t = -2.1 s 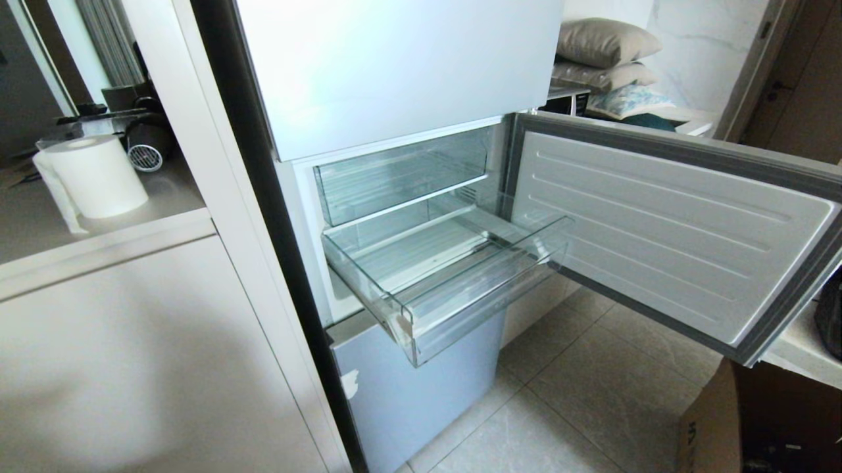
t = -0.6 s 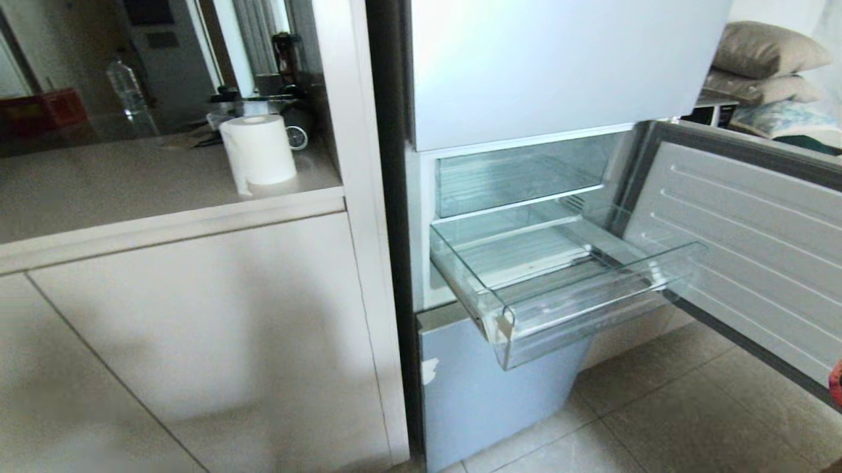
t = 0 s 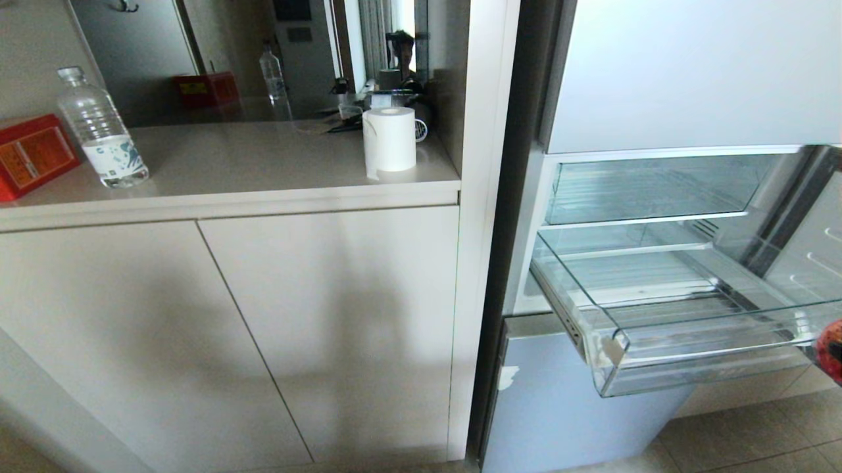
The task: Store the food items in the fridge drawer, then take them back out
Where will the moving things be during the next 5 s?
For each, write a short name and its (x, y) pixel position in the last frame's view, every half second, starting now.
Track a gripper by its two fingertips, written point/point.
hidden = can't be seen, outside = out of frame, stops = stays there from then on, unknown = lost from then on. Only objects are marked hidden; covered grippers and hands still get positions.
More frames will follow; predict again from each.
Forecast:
red apple: (833, 352) (768, 280) (711, 260) (682, 268) (678, 285) (675, 292) (670, 291) (664, 288) (662, 286) (662, 286) (626, 278)
clear plastic fridge drawer: (684, 307) (686, 309) (687, 309) (687, 309) (687, 309) (687, 309) (687, 309) (687, 309) (687, 309) (687, 309) (651, 297)
silver fridge door with white lining: (810, 256) (813, 257) (813, 258) (813, 258) (813, 258) (813, 258) (813, 258) (813, 258) (813, 258) (813, 258) (790, 254)
robot's right gripper: outside (751, 269)/(799, 272) (684, 251)/(725, 252) (657, 267)/(693, 269) (646, 272)/(692, 276) (686, 249)/(741, 255) (808, 296)/(813, 296) (838, 445)/(841, 445) outside outside outside

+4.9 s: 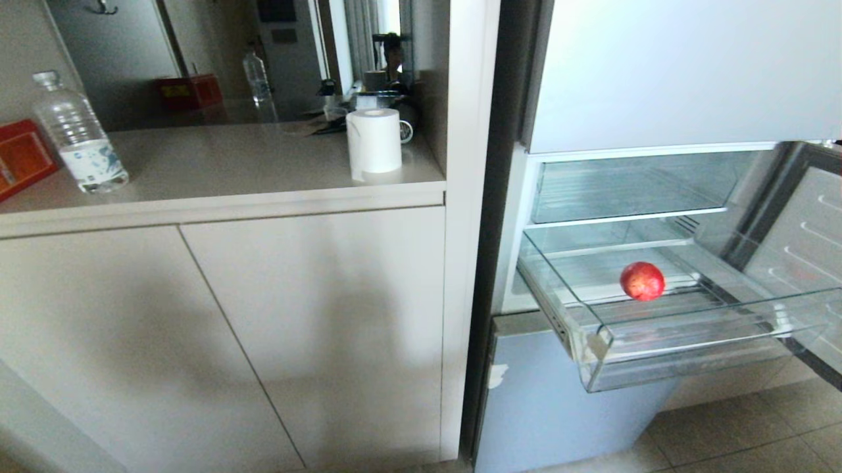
red apple: (642, 281) (526, 258) (422, 254) (405, 254) stops
clear plastic fridge drawer: (668, 301) (537, 274) (420, 269) (402, 270) stops
silver fridge door with white lining: (799, 255) (734, 246) (649, 225) (626, 220) (618, 218) stops
robot's right gripper: outside outside outside outside outside outside outside outside outside (832, 296)/outside (810, 302)/outside

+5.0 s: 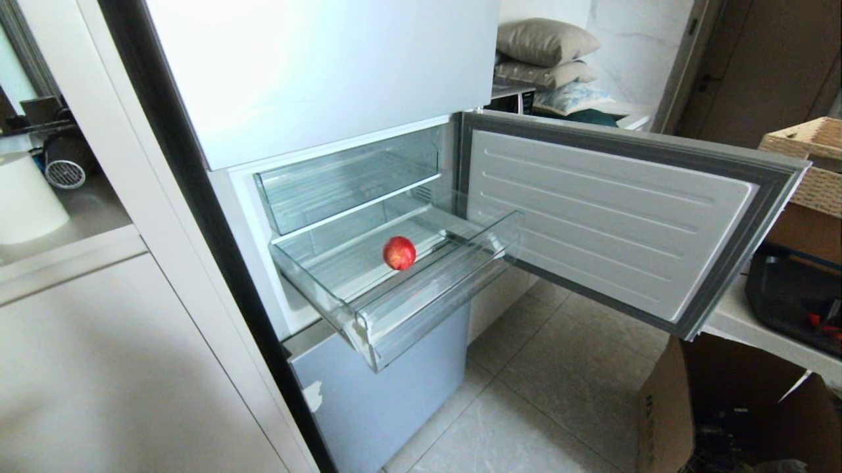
red apple: (399, 254) (399, 254) (399, 254) (399, 254) (399, 254) (399, 254) (425, 251) (528, 257) (622, 275) (633, 276) (634, 276)
small orange pumpkin: (829, 322) (828, 318) (830, 314) (833, 311) hidden hidden hidden (838, 385) (834, 360) (801, 298) (676, 271)
clear plastic fridge drawer: (396, 271) (396, 271) (396, 271) (396, 271) (396, 271) (396, 271) (422, 268) (539, 273) (642, 295) (654, 297) (655, 297)
silver fridge door with white lining: (618, 218) (618, 218) (618, 218) (618, 218) (618, 218) (618, 218) (651, 223) (735, 245) (784, 252) stops
robot's right gripper: (810, 302)/outside (803, 312)/outside (815, 312)/outside (838, 320)/outside outside outside outside outside outside (775, 307)/(831, 308) (655, 276)/(698, 277)

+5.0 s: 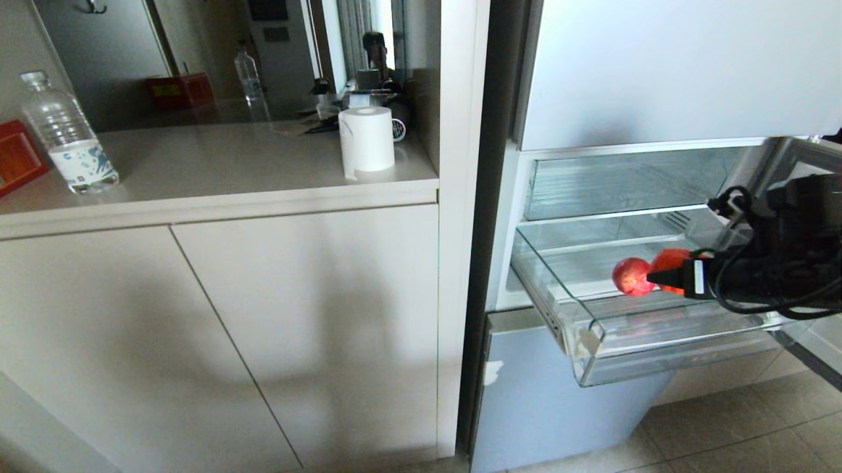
red apple: (634, 276) (634, 276) (634, 276) (634, 276) (634, 276) (634, 276) (634, 276) (633, 275) (614, 254) (613, 235) (613, 234)
small orange pumpkin: (676, 271) (616, 260) (599, 277) (585, 296) (587, 297) (587, 297) (587, 297) (585, 295) (556, 262) (533, 237) (531, 235)
clear plastic fridge drawer: (655, 297) (655, 297) (655, 297) (655, 297) (655, 297) (655, 297) (655, 297) (653, 295) (626, 269) (605, 243) (604, 242)
robot's right gripper: (655, 276)/(698, 277) (597, 263)/(634, 262) (577, 273)/(610, 272) (568, 281)/(608, 280) (592, 263)/(624, 263) (690, 270)/(691, 270) (727, 363)/(729, 363) (677, 354)/(678, 354) (608, 301)/(609, 302) (569, 276)/(570, 276) (577, 301)/(578, 301)

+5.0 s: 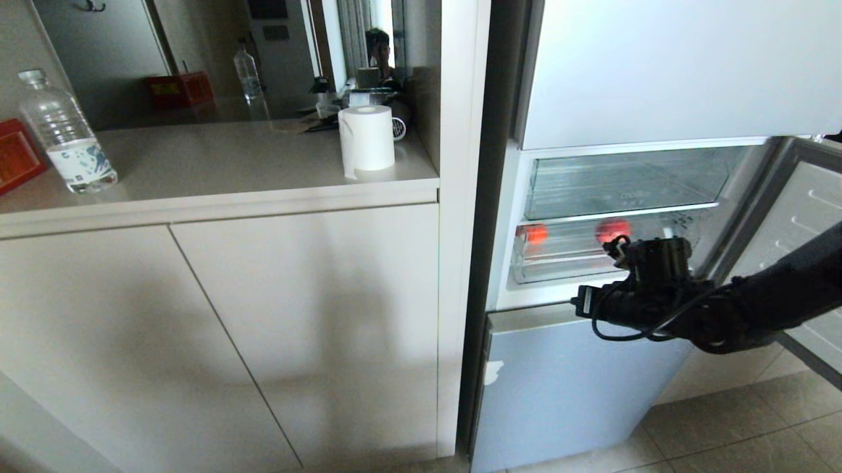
red apple: (613, 234) (613, 234) (613, 234) (613, 234) (583, 229) (503, 220) (437, 217) stops
small orange pumpkin: (531, 235) (531, 235) (531, 235) (531, 235) (505, 233) (432, 231) (366, 235) stops
clear plastic fridge drawer: (604, 242) (604, 242) (604, 242) (604, 242) (573, 237) (490, 229) (421, 229) stops
silver fridge door with white lining: (789, 254) (789, 254) (789, 254) (789, 254) (772, 251) (730, 245) (682, 231) stops
robot's right gripper: (577, 301)/(578, 301) (682, 346)/(684, 346) outside outside outside outside outside outside outside outside outside

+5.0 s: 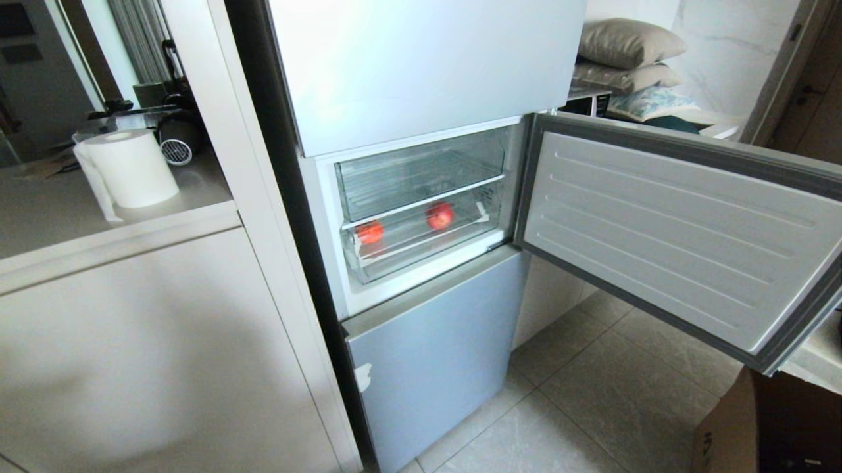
silver fridge door with white lining: (685, 231) (685, 231) (685, 232) (683, 242) (678, 252) (671, 260) (642, 268) (585, 267) (527, 249) (469, 230) (434, 219)
robot's right gripper: outside outside outside outside outside outside (753, 271)/(753, 272) (630, 253)/(631, 254) (518, 226)/(519, 226) (456, 234)/(457, 234) (470, 255)/(471, 256)

